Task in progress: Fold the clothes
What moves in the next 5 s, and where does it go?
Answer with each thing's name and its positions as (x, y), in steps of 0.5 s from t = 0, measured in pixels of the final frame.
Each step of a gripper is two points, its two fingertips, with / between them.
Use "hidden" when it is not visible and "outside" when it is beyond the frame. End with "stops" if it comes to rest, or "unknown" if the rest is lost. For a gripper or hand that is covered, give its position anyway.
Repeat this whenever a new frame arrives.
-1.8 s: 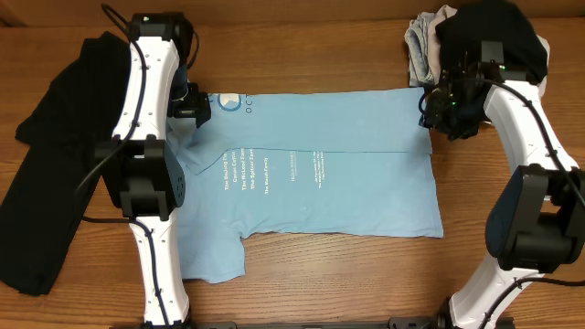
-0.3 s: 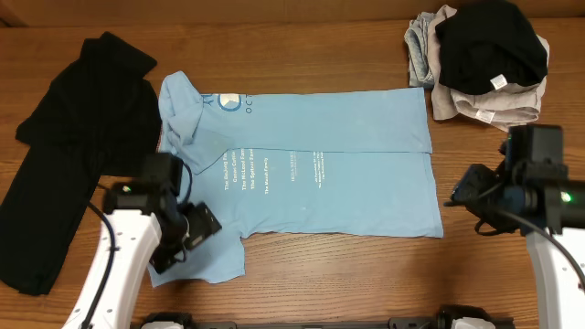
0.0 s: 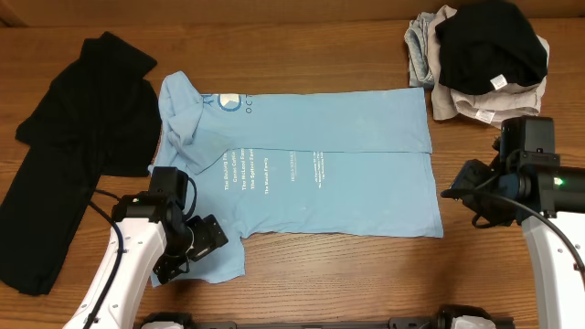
light blue t-shirt: (287, 171) (287, 171) (287, 171) (287, 171) (287, 171) (287, 171) (289, 169) (289, 168) (290, 166) (290, 165) (288, 158)
robot's left gripper: (181, 270)/(220, 244) (188, 297)/(221, 270) (192, 288)/(215, 266) (197, 277)/(212, 264) (205, 284)/(213, 274) (212, 272)/(213, 272) (208, 253)/(209, 253) (202, 255)/(203, 255) (191, 237)/(191, 237) (185, 222)/(185, 222) (164, 204)/(164, 203)
robot's right gripper: (452, 186)/(475, 200) (452, 178)/(476, 191) (452, 177)/(476, 190) (452, 177)/(476, 190) (452, 176)/(476, 189) (448, 186)/(472, 199) (428, 211)/(446, 221) (417, 226)/(436, 241) (423, 226)/(438, 239) (429, 238)/(429, 238) (432, 216)/(432, 217)

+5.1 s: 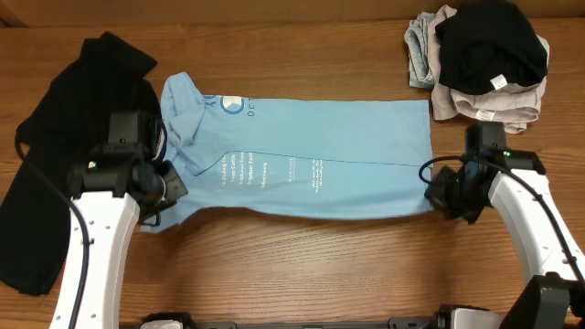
light blue t-shirt: (288, 156) (283, 144) (282, 141) (282, 141) (282, 141) (289, 144) (299, 149) (300, 150) (299, 155) (300, 157) (278, 152)
robot's left gripper: (164, 196)/(164, 196) (167, 141)/(167, 140) (183, 114)/(196, 107) (158, 138)/(199, 125) (148, 125)/(193, 115) (148, 127)/(194, 118) (148, 130)/(194, 123) (148, 130)/(194, 123) (148, 130)/(194, 123) (139, 131)/(185, 122) (138, 127)/(184, 117)
robot's right gripper: (434, 202)/(434, 202) (433, 158)/(433, 158) (424, 138)/(431, 143) (416, 137)/(445, 148) (418, 146)/(434, 151) (429, 157)/(429, 157) (440, 171)/(452, 179) (434, 167)/(458, 175) (439, 180)/(439, 180) (450, 171)/(450, 171) (369, 145)/(369, 145)

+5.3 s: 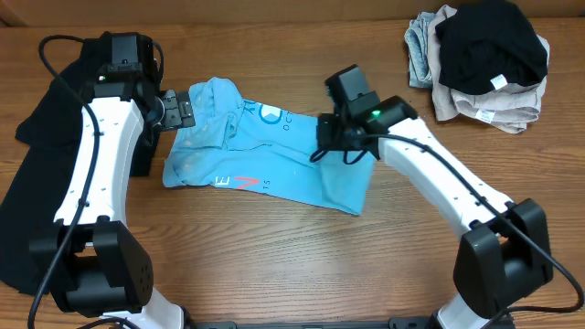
robot's right gripper: (328, 136)/(329, 136) (297, 132)/(297, 132) (258, 134)/(285, 132) (269, 135)/(297, 132) (260, 157)/(279, 152) (265, 150)/(274, 147) (263, 163)/(263, 163) (229, 172)/(253, 162) (277, 117)/(300, 117) (288, 131)/(300, 131) (277, 123)/(278, 123)

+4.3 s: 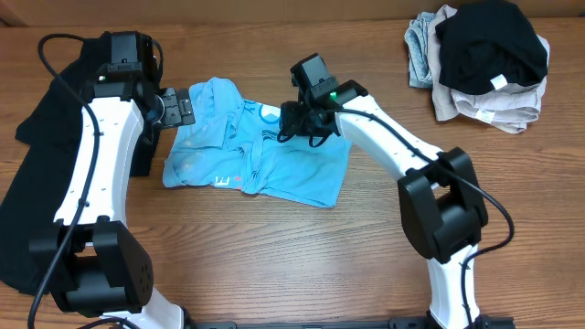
light blue t-shirt: (254, 147) (254, 147) (254, 147) (254, 147) (254, 147) (254, 147) (263, 145) (277, 142) (291, 139) stops
robot's left gripper: (137, 123)/(183, 114) (137, 123)/(183, 113) (137, 121)/(183, 112) (137, 121)/(183, 111) (137, 120)/(183, 110) (137, 120)/(183, 110) (137, 125)/(184, 115) (143, 135)/(189, 125) (146, 139)/(192, 129) (160, 140)/(204, 132) (171, 129)/(213, 122)
robot's right gripper: (283, 127)/(303, 128) (288, 127)/(289, 127) (248, 109)/(249, 109) (262, 136)/(299, 138) (337, 151)/(363, 157) (337, 160)/(351, 164) (340, 168)/(340, 169) (359, 143)/(359, 143) (374, 136)/(394, 137) (373, 103)/(413, 106) (380, 92)/(427, 96)

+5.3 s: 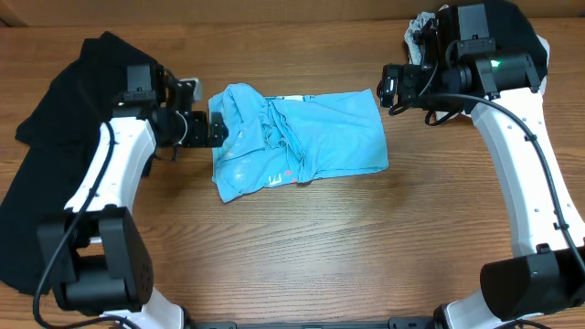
light blue t-shirt: (293, 139) (293, 139) (294, 139) (295, 139) (289, 144) (258, 147) (245, 145) (247, 142) (253, 140) (271, 142) (273, 141)
robot's left gripper: (191, 132)/(228, 131) (203, 140)/(237, 142) (217, 139)/(248, 141) (238, 137)/(257, 137) (249, 149)/(250, 149) (200, 144)/(201, 144) (195, 127)/(196, 127) (193, 116)/(194, 116) (238, 106)/(239, 106) (276, 125)/(277, 125) (286, 124)/(292, 125)
robot's right gripper: (379, 93)/(425, 96) (377, 95)/(423, 98) (377, 95)/(423, 98) (377, 94)/(421, 98) (378, 95)/(410, 98) (366, 120)/(366, 120) (305, 151)/(305, 151) (308, 160)/(308, 160) (306, 164)/(306, 164) (305, 164)/(305, 164) (354, 94)/(354, 94)

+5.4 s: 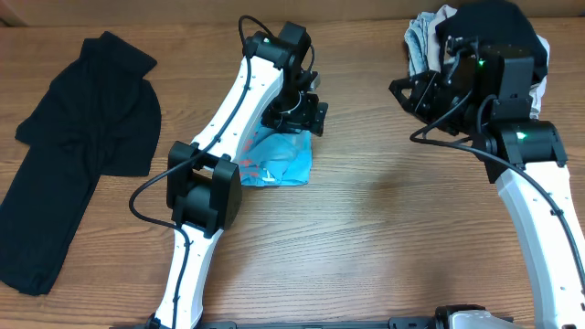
robot's left gripper: (287, 127)/(321, 131) (241, 66)/(283, 61) (158, 45)/(198, 30) (162, 56)/(203, 42) (162, 61)/(203, 47) (157, 61)/(200, 48) (154, 60)/(197, 47) (149, 61)/(192, 49) stops
robot's right gripper: (391, 87)/(394, 88) (378, 99)/(391, 104) (268, 144)/(289, 142) (258, 143)/(279, 145) (288, 158)/(289, 158) (337, 176)/(342, 177) (277, 119)/(301, 113) (242, 137)/(262, 126) (254, 124)/(268, 116) (266, 125)/(269, 123) (288, 90)/(290, 89)

